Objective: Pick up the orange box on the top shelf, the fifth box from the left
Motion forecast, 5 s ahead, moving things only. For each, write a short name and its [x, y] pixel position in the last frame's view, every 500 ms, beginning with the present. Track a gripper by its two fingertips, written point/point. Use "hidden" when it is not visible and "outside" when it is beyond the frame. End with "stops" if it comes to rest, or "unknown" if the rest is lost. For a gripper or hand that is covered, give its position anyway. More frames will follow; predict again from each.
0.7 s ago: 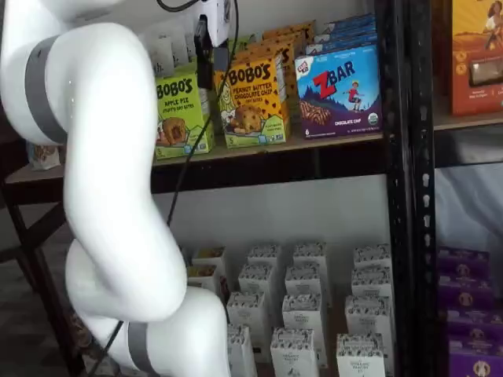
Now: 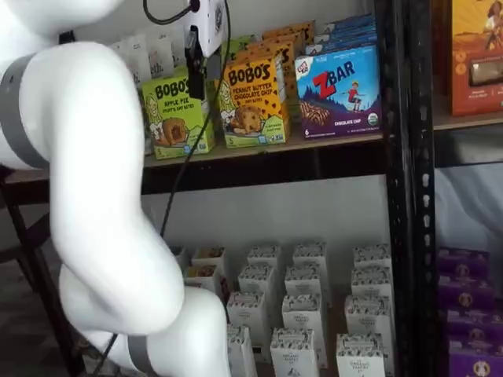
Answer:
gripper: [199, 95]/[215, 77] [206, 77]/[221, 57] [212, 66]/[227, 47] [217, 58]/[231, 38] [236, 56]/[248, 37] [251, 65]/[262, 45] [261, 77]/[270, 55] [262, 86]/[271, 67] [259, 87]/[268, 70] [258, 87]/[265, 73] [257, 87]/[263, 76]

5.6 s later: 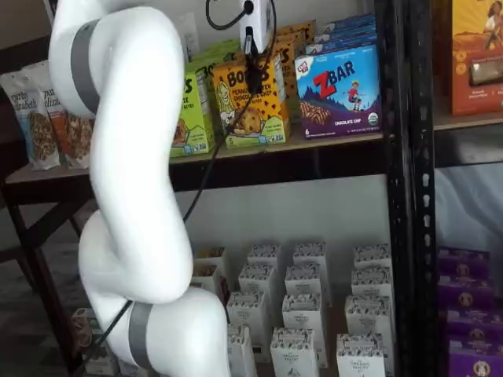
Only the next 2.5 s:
orange Bobo's peanut butter box: [251, 101] [250, 102] [246, 101] [242, 103] [234, 113] [229, 121]
gripper: [257, 88]/[263, 77] [257, 87]/[261, 79] [255, 86]/[259, 79] [248, 85]/[252, 79] [240, 95]/[245, 88] [229, 109]/[234, 102]

